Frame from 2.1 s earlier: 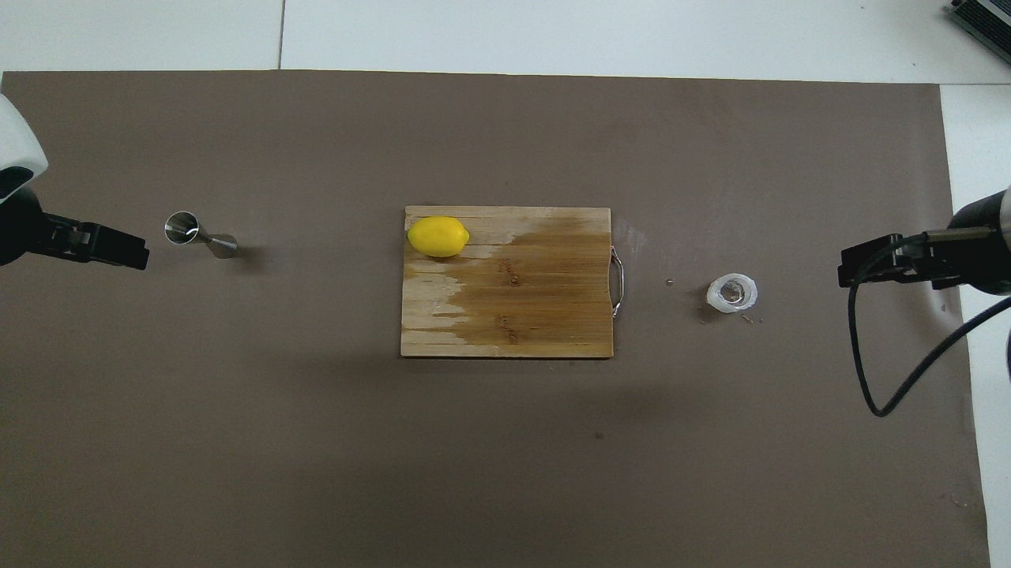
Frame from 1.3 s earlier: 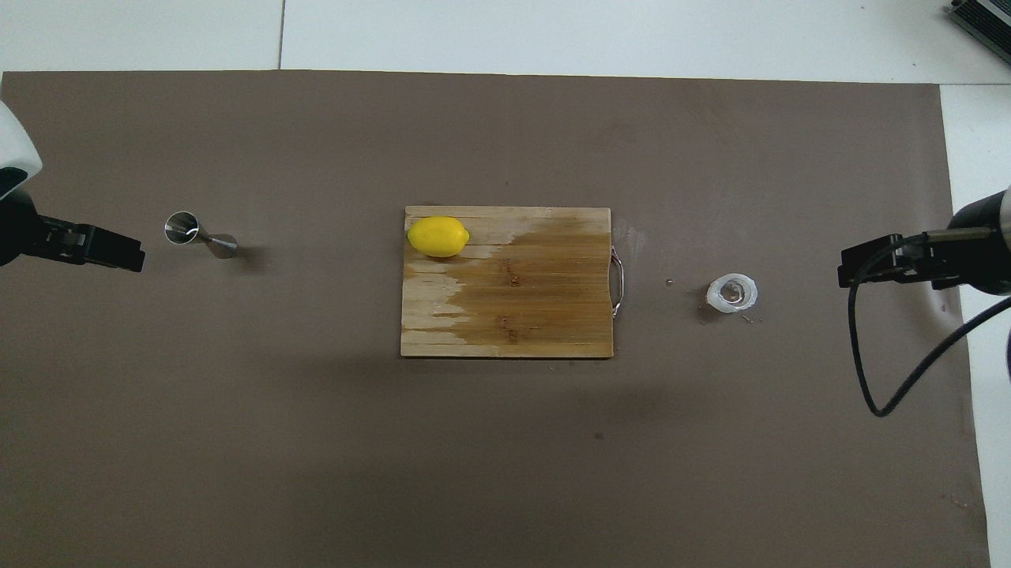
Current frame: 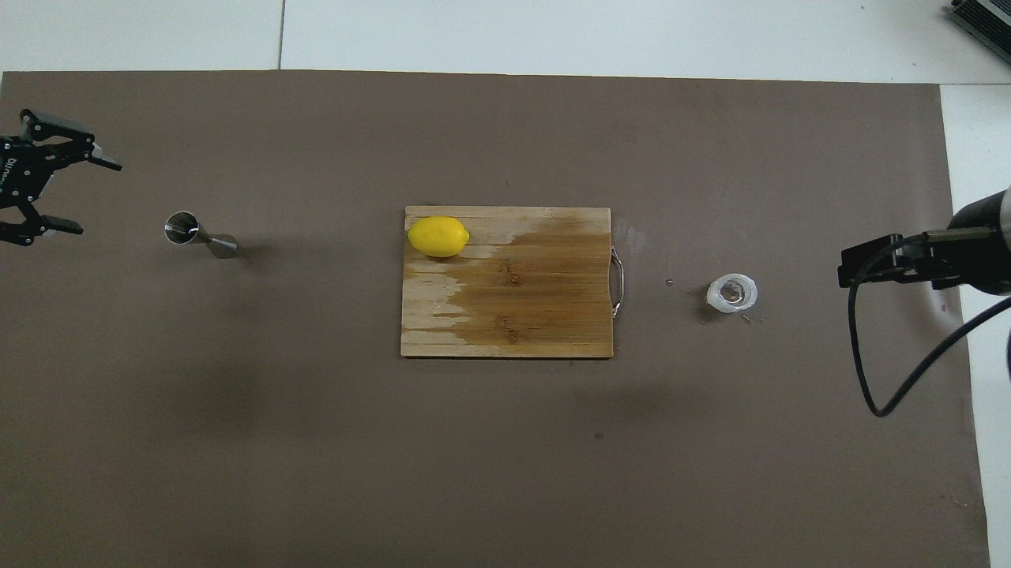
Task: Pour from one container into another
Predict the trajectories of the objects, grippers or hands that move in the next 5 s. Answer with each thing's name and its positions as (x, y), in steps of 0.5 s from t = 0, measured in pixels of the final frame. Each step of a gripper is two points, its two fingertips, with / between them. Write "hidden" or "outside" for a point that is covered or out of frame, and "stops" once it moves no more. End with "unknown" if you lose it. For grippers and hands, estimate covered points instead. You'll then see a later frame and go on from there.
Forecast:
steel jigger: (199, 235) (199, 235) (199, 235) (199, 235) (199, 235) (199, 234) (201, 220) (225, 200) (274, 198) (367, 212) (450, 217)
robot's left gripper: (109, 168)/(79, 228) (112, 197)/(101, 255) (153, 236)/(157, 291) (182, 214)/(196, 266) (191, 210)/(208, 261) (204, 222)/(212, 244) (199, 212)/(204, 224) (223, 197)/(228, 207) (273, 196)/(277, 207) (367, 209)/(369, 221) (448, 214)/(451, 226)

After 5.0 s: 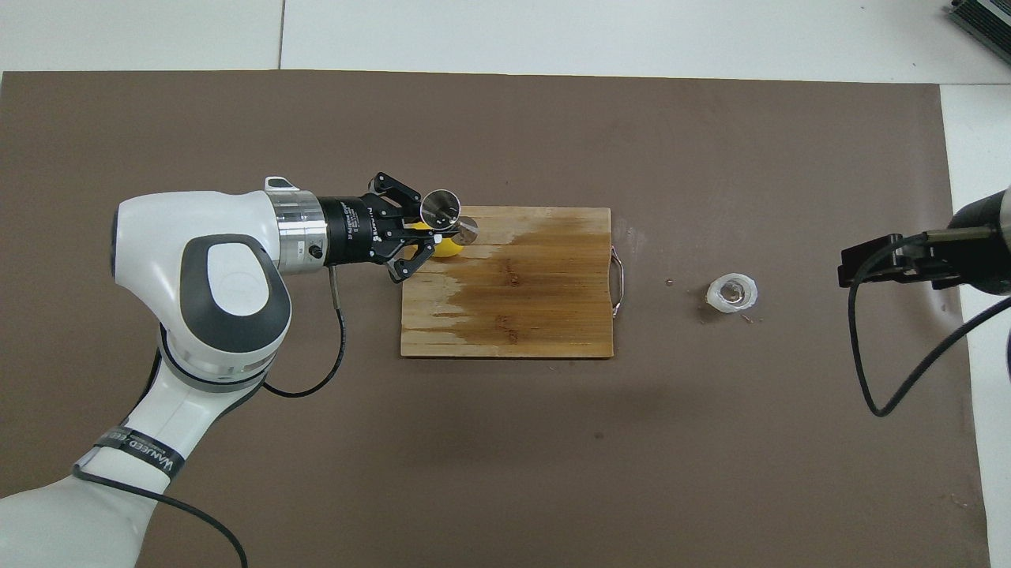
steel jigger: (449, 216) (496, 227) (507, 236) (517, 245) (529, 260) stops
robot's left gripper: (446, 214)/(450, 226) (493, 226)/(496, 237) (501, 236)/(505, 246) (511, 246)/(514, 256) (521, 259)/(524, 270) (514, 249)/(525, 281) (497, 219)/(512, 276) (456, 190)/(458, 255) (411, 143)/(397, 212) (369, 147)/(330, 203) (250, 198)/(181, 217)
robot's right gripper: (935, 278)/(846, 276) (935, 278)/(846, 276) (935, 278)/(846, 276) (935, 278)/(846, 276) (935, 278)/(846, 276) (935, 278)/(846, 276) (935, 278)/(846, 276) (928, 283)/(840, 283) (902, 262)/(837, 307) (848, 234)/(826, 299) (777, 241)/(781, 303)

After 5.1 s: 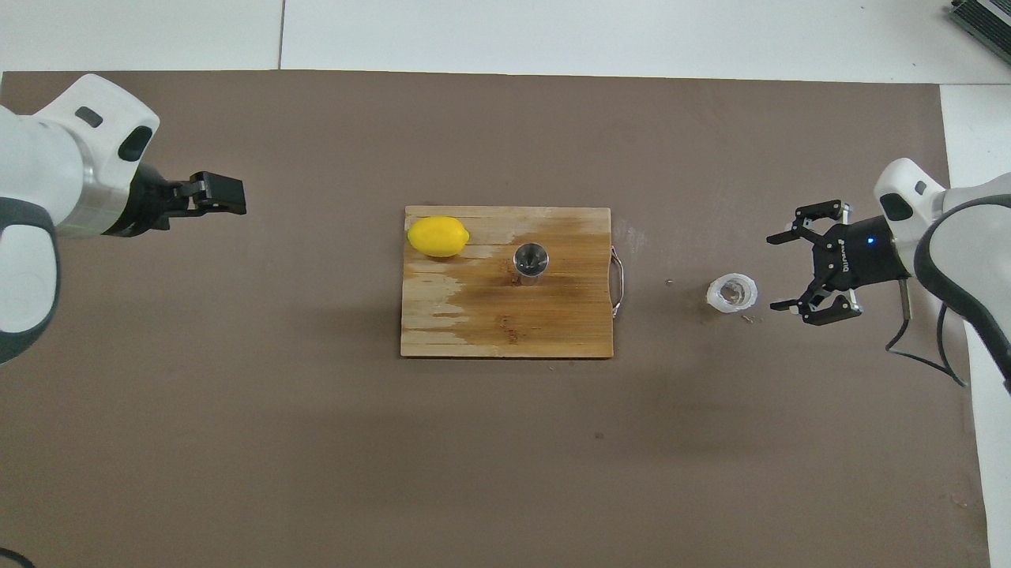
small clear glass: (731, 293) (731, 293) (731, 295) (728, 296) (702, 284) (639, 262) (586, 252) (564, 252) (550, 255) stops
robot's left gripper: (232, 206)/(161, 220) (123, 229)/(40, 224) (114, 252)/(32, 245) (123, 262)/(41, 254) stops
robot's right gripper: (768, 243)/(772, 304) (744, 261)/(750, 320) (723, 279)/(729, 332) (716, 281)/(720, 318) (701, 275)/(703, 303) (617, 251)/(614, 280) (571, 245)/(565, 276) (567, 243)/(561, 275) (559, 245)/(555, 278) (564, 240)/(563, 273) (561, 237)/(563, 271)

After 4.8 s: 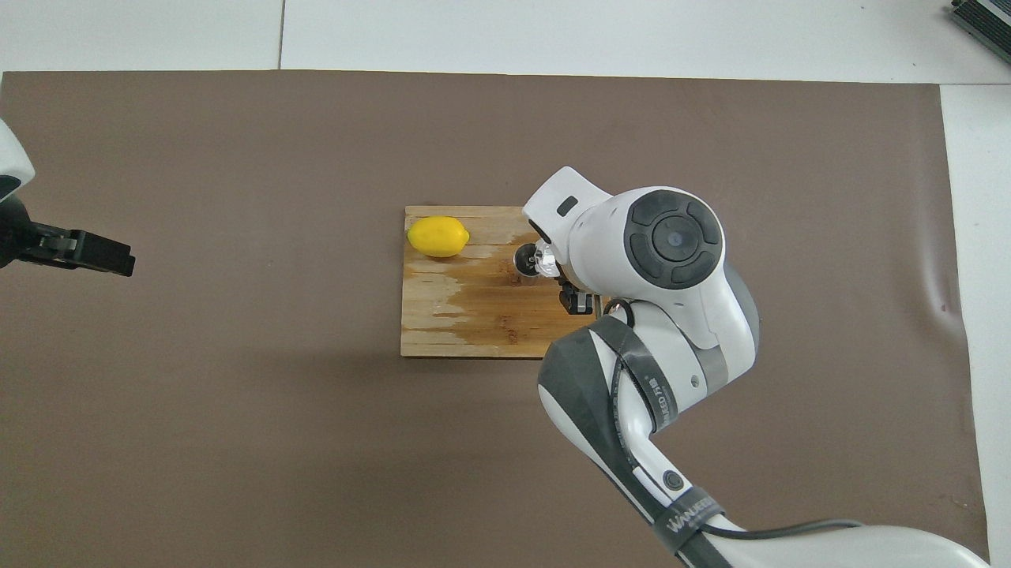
small clear glass: (547, 257) hidden hidden hidden hidden (563, 249) (606, 239) (662, 253) (709, 288) (720, 301) (719, 300)
robot's right gripper: (562, 239)/(562, 273) (559, 236)/(561, 270) (560, 232)/(564, 266) (560, 232)/(564, 265) (556, 236)/(559, 270) (561, 227)/(564, 261) (586, 210)/(588, 245) (650, 238)/(650, 270) (711, 279)/(713, 309) (705, 279)/(707, 319) (744, 262)/(749, 321)

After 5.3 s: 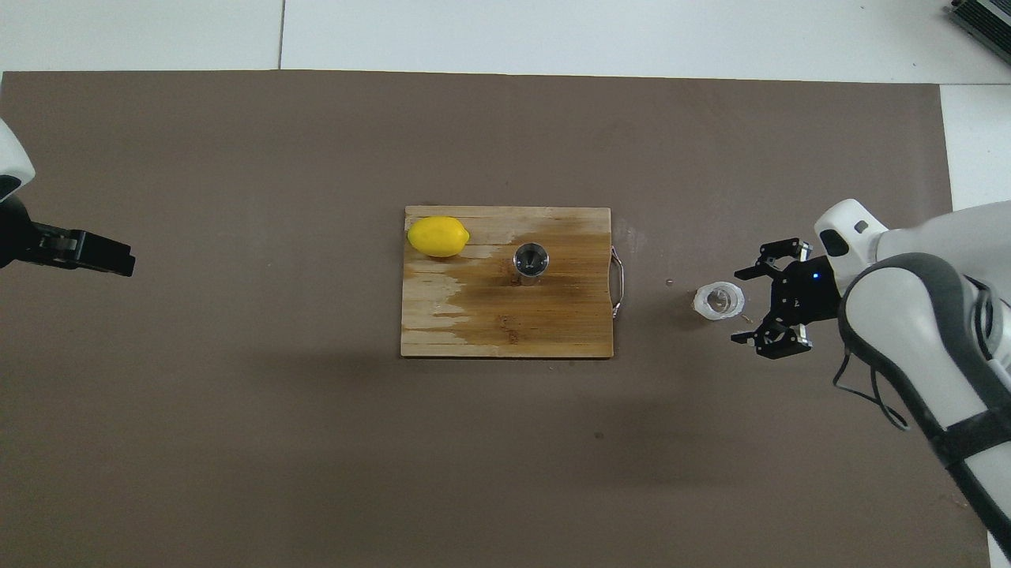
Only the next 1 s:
robot's right gripper: (740, 276)/(738, 335) (756, 292)/(725, 334) (798, 304)/(742, 319)

